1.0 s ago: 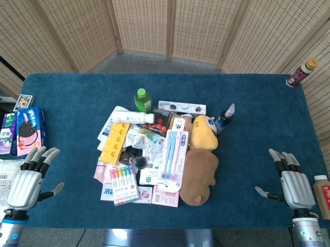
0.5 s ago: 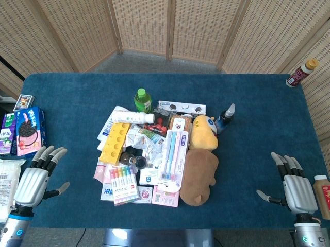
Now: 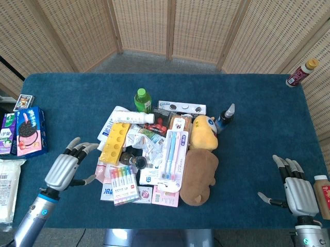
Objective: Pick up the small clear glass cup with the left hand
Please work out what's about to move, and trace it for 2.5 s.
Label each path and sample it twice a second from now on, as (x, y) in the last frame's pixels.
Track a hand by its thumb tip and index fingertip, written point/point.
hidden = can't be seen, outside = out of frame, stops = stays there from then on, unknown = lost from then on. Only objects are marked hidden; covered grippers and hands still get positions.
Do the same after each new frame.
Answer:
small clear glass cup: (133, 161) (133, 161) (134, 158) (124, 152) (104, 147) (95, 151)
left hand: (95, 176)/(98, 145) (125, 178)/(135, 149) (137, 169)/(144, 153) (127, 161)/(133, 143) (111, 158)/(113, 139) (104, 161)/(106, 141)
right hand: (258, 193)/(274, 155) (267, 196)/(285, 158) (273, 199)/(294, 162) (269, 197)/(289, 161) (262, 196)/(279, 159) (261, 198)/(278, 161)

